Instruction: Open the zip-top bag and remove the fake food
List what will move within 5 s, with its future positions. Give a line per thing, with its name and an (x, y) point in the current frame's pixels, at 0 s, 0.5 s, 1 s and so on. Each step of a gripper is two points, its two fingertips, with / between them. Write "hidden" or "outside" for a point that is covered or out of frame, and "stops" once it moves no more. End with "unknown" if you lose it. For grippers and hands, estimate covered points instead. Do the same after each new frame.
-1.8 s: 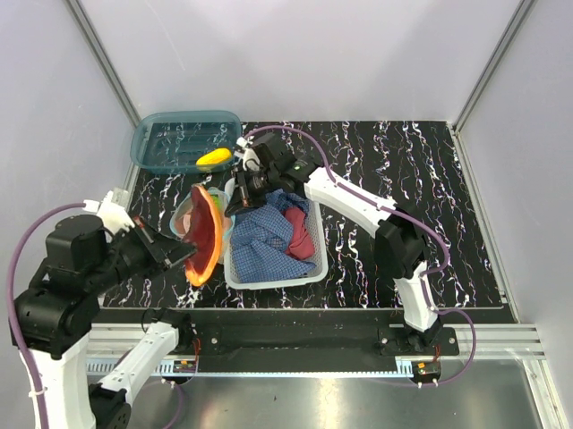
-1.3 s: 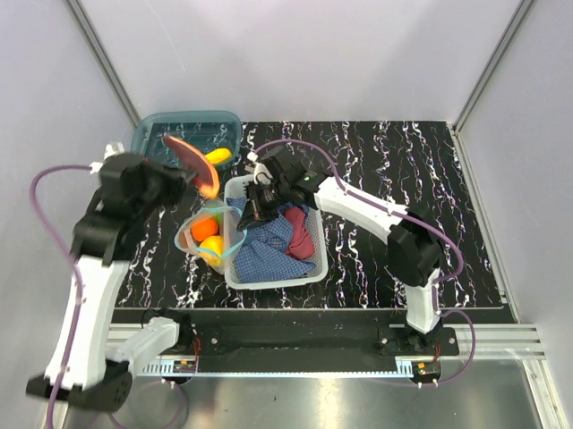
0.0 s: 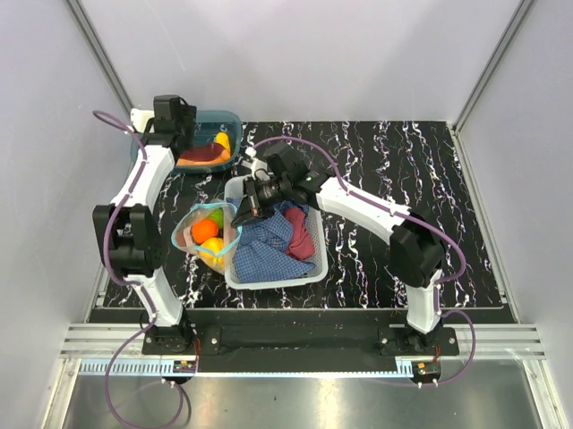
yellow bell pepper: (212, 251) (212, 252) (212, 255) (213, 263) (214, 265) (215, 261) (216, 254) (215, 255) (214, 252) stops
fake orange: (204, 231) (204, 231) hidden hidden hidden hidden (215, 227) stops
robot's left gripper: (190, 134)/(192, 110) (209, 174)/(219, 164) (216, 235)/(225, 231) (208, 254)/(218, 248) (199, 266)/(218, 256) (204, 262)/(220, 253) (206, 252)/(206, 252) (197, 254)/(219, 245) (203, 248)/(221, 243) stops

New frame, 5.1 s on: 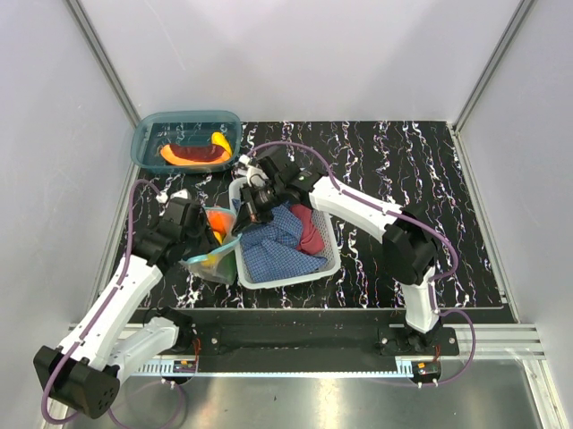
yellow bell pepper: (211, 248) (216, 254) (213, 217) (201, 173) (185, 149) (180, 151) (180, 153) stops
fake orange: (215, 223) hidden (205, 262) stops
dark green cucumber: (226, 260) hidden hidden (218, 249) (218, 250) (218, 250) (219, 251) (219, 251) (220, 253) (223, 257) (226, 263)
robot's left gripper: (202, 250)/(217, 244) (206, 256)/(220, 250) (201, 225)/(214, 219) (198, 171)/(208, 159) (178, 159)/(180, 145) (174, 156)/(177, 139) (182, 160)/(184, 140) (214, 197)/(221, 188) (219, 242)/(224, 239) (203, 261)/(217, 253) (192, 263)/(212, 250)
robot's right gripper: (234, 234)/(234, 234) (235, 221)/(235, 221) (239, 227)/(239, 227) (241, 230)/(241, 230) (241, 231)/(241, 231) (241, 231)/(241, 231) (241, 230)/(241, 230) (237, 225)/(237, 225) (229, 233)/(229, 233) stops

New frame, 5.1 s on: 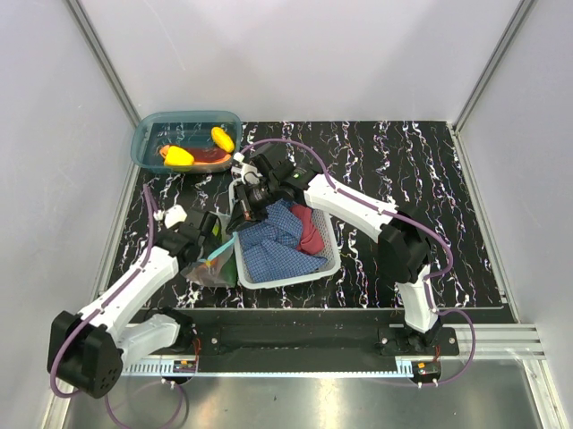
clear zip-top bag: (211, 251) (210, 252) (209, 253) (209, 252) (210, 251) (205, 250) (208, 262) (206, 260) (202, 259) stops
dark green cucumber: (227, 264) (223, 265) (219, 266) (220, 268) (224, 270) (223, 270) (221, 276) (214, 275) (209, 275) (205, 274) (200, 279)
round light green fruit: (211, 231) (211, 229) (209, 228) (211, 230) (216, 235) hidden (206, 239) (206, 237) (205, 236) (204, 239) (200, 253)
robot's left gripper: (192, 264)/(212, 249) (196, 259)/(210, 249) (187, 254)/(207, 238) (191, 258)/(210, 243) (212, 260)/(228, 251) (192, 258)/(208, 245) (196, 278)/(213, 264) (195, 270)/(210, 249) (192, 272)/(204, 246) (191, 270)/(198, 250) (196, 259)/(210, 241)
robot's right gripper: (228, 232)/(228, 232) (229, 233)/(229, 233) (229, 237)/(229, 237) (230, 241)/(230, 241) (235, 236)/(235, 236) (199, 221)/(199, 221) (233, 248)/(233, 248) (229, 241)/(229, 241) (227, 241)/(227, 241) (227, 244)/(227, 244) (232, 239)/(232, 239)

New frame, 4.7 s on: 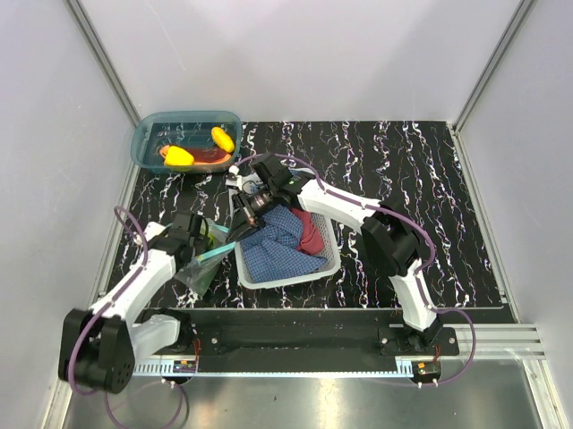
clear zip-top bag: (200, 256) (198, 261) (198, 264) (196, 262) (194, 238) (202, 204) (204, 199) (212, 224) (209, 233) (216, 239) (217, 235)
fake orange: hidden hidden (204, 234) (208, 220) (210, 173) (210, 136) (208, 134) (202, 164) (202, 135) (196, 127) (202, 143)
dark green cucumber: (204, 273) (197, 283) (193, 290) (189, 286) (179, 257) (194, 217) (195, 212) (207, 237) (209, 236) stops
round light green fruit: (204, 240) (198, 260) (195, 274) (187, 267) (181, 237) (212, 203) (206, 195) (197, 218) (198, 221) (204, 224) (206, 225)
robot's left gripper: (192, 264)/(201, 245) (200, 262)/(215, 246) (204, 256)/(220, 243) (211, 234)/(226, 228) (217, 191)/(227, 177) (219, 149)/(221, 128) (216, 146)/(217, 124) (222, 179)/(214, 157) (214, 133)/(210, 111) (203, 134)/(204, 114) (202, 144)/(205, 116)
robot's right gripper: (228, 243)/(228, 243) (232, 239)/(232, 239) (235, 237)/(235, 237) (235, 229)/(235, 229) (241, 226)/(241, 226) (236, 217)/(236, 217) (243, 203)/(243, 203) (239, 207)/(239, 207) (242, 231)/(242, 231) (246, 234)/(246, 234) (246, 234)/(246, 234)

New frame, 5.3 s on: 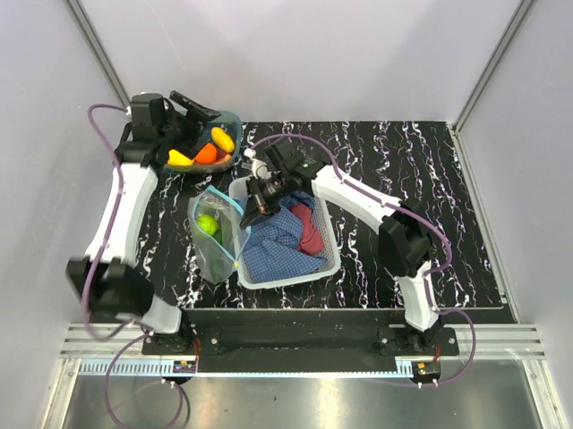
clear zip-top bag: (218, 233) (214, 234) (211, 239) (213, 243) (216, 244) (218, 246) (218, 247) (216, 241) (216, 239) (219, 243) (221, 247)
dark green cucumber: (214, 236) (215, 238) (216, 243) (218, 246) (218, 248) (220, 251) (221, 252) (215, 241) (213, 232) (210, 228) (207, 225)
round light green fruit: (207, 225) (209, 227) (212, 230) (214, 230) (216, 230) hidden (218, 251) hidden hidden hidden (219, 248)
robot's left gripper: (207, 138)/(218, 113) (222, 191)/(228, 189) (216, 221)/(217, 221) (213, 245)/(218, 244) (217, 250)/(227, 246) (215, 256)/(229, 250) (215, 262)/(234, 255) (218, 244)/(231, 240) (221, 240)/(234, 234) (216, 233)/(229, 227) (212, 242)/(223, 238)
robot's right gripper: (243, 227)/(243, 227) (231, 222)/(231, 222) (230, 227)/(230, 227) (230, 227)/(230, 227) (244, 231)/(244, 231) (236, 220)/(236, 220) (235, 219)/(235, 219) (236, 230)/(236, 230) (231, 221)/(231, 221) (236, 227)/(236, 227) (232, 222)/(232, 222)

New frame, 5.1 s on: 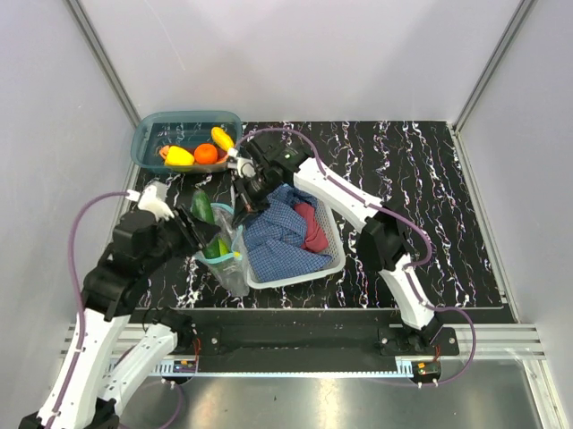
clear zip-top bag: (222, 248) (216, 247) (214, 246) (214, 247) (215, 247) (217, 249) (219, 252) (220, 256) (219, 259) (216, 259) (213, 256)
dark green cucumber: (206, 224) (195, 170) (196, 140) stops
robot's left gripper: (207, 231)/(219, 226) (190, 171)/(195, 157) (194, 147)/(191, 134) (190, 134)/(183, 105) (202, 150)/(206, 125) (228, 207)/(231, 205) (223, 236)/(224, 236) (216, 242)/(217, 242) (202, 249)/(203, 249) (211, 252)/(222, 248) (181, 256)/(202, 245)
robot's right gripper: (234, 227)/(234, 227) (238, 232)/(238, 232) (236, 233)/(236, 233) (237, 234)/(237, 234) (238, 234)/(238, 234) (238, 232)/(238, 232) (238, 232)/(238, 232) (237, 232)/(237, 232) (223, 233)/(223, 233) (238, 239)/(238, 239) (222, 233)/(222, 233)

